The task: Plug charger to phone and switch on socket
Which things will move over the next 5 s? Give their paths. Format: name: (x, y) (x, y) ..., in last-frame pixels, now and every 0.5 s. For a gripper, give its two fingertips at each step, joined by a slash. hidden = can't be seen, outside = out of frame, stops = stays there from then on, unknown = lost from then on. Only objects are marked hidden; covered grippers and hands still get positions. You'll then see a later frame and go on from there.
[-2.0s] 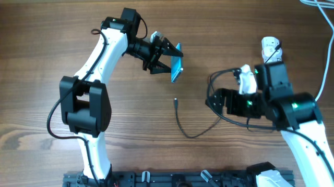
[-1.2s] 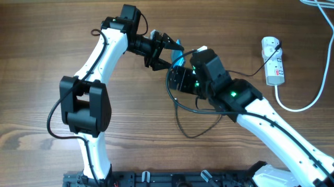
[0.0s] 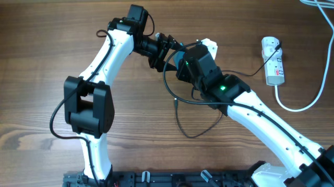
blue-screen smartphone: (181, 58) (182, 58) (182, 58) (184, 59) (191, 63) (191, 65) (190, 64) (190, 62) (179, 62) (166, 63) (153, 65)
robot's left gripper: (179, 68)/(187, 53) (179, 68)/(187, 52) (180, 68)/(188, 53) (179, 70)/(191, 47) (182, 63)/(189, 48) (184, 62)/(189, 49) (184, 61)/(189, 50) (186, 56)/(187, 54) (184, 56)/(184, 56) (167, 57)/(167, 56) (147, 63)/(147, 63)
robot's right gripper: (181, 62)/(192, 65) (182, 62)/(191, 65) (185, 63)/(187, 63) (186, 63)/(187, 64) (197, 56)/(197, 57) (192, 63)/(192, 63) (191, 60)/(191, 60) (190, 58)/(190, 59) (186, 43)/(193, 69) (202, 66)/(225, 78) (182, 99)/(197, 101)

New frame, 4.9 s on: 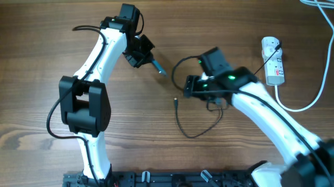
blue-screen smartphone: (156, 64) (144, 69) (138, 69) (138, 69) (138, 69) (138, 69) (162, 49) (177, 39) (183, 42) (185, 44) (184, 45)
black charger cable: (217, 99) (217, 99) (217, 99) (217, 99) (217, 99) (217, 99) (216, 98) (213, 93) (212, 88) stops
robot's left gripper: (151, 61)/(152, 61) (139, 64)/(139, 64) (134, 64)/(134, 64) (133, 65)/(134, 64) (133, 65)/(134, 65) (133, 65)/(134, 65) (158, 48)/(158, 48) (179, 35)/(179, 35) (187, 40)/(187, 40) stops
robot's right gripper: (184, 92)/(203, 96) (175, 109)/(182, 109) (176, 106)/(181, 106) (172, 108)/(176, 108) (173, 108)/(177, 107) (175, 108)/(177, 108) (178, 113)/(178, 113) (175, 95)/(175, 95) (185, 80)/(185, 80) (180, 83)/(181, 83) (181, 85)/(181, 85)

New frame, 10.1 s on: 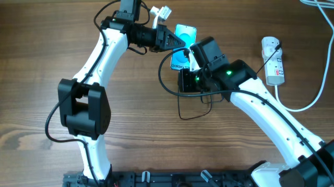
blue-screen smartphone: (183, 48) (183, 49) (183, 49) (180, 52) (168, 66) (173, 75) (174, 73) (173, 75) stops
black charger cable: (211, 87) (211, 88) (211, 87) (209, 89) (211, 93) (212, 95) stops
robot's left gripper: (184, 45)/(184, 45) (184, 46)/(184, 46) (183, 47)/(183, 47) (179, 50)/(179, 50) (170, 66)/(170, 66) (173, 72)/(173, 72) (174, 71)/(176, 71) (170, 72)/(180, 70) (165, 73)/(185, 68) (159, 71)/(181, 66) (145, 57)/(171, 47)
robot's right gripper: (180, 83)/(180, 83) (180, 83)/(180, 83) (180, 81)/(180, 81) (180, 77)/(194, 77) (178, 87)/(204, 87) (178, 87)/(203, 86) (177, 85)/(203, 85) (178, 85)/(203, 85) (179, 86)/(204, 86) (185, 87)/(211, 88) (202, 83)/(228, 87)

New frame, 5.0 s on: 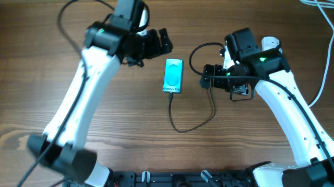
robot's left gripper: (145, 57)/(171, 47) (144, 96)/(177, 93) (103, 92)/(135, 77) (106, 89)/(138, 75) stops
robot's right gripper: (202, 83)/(228, 87) (252, 55)/(279, 68) (291, 47)/(315, 65) (291, 53)/(314, 67) (287, 59)/(310, 70) (284, 58)/(305, 69) (281, 60)/(302, 72) (282, 59)/(301, 71) (279, 60)/(298, 72) (279, 62)/(299, 77) (273, 65)/(299, 77)

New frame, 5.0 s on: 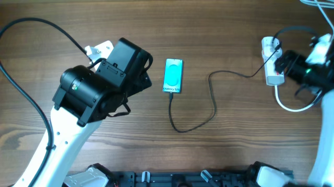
robot's left gripper: (106, 89)/(138, 75) (106, 89)/(138, 75) (106, 89)/(138, 75) (106, 89)/(138, 75) (106, 89)/(138, 75) (106, 89)/(138, 75) (106, 89)/(138, 75) (106, 89)/(138, 75) (106, 89)/(138, 75) (112, 72)/(143, 59) (99, 60)/(133, 57)
robot's right gripper: (273, 65)/(299, 77) (259, 99)/(286, 110) (262, 99)/(283, 116) (238, 103)/(267, 96) (226, 107)/(254, 92) (229, 100)/(257, 90) (239, 97)/(268, 93) stops

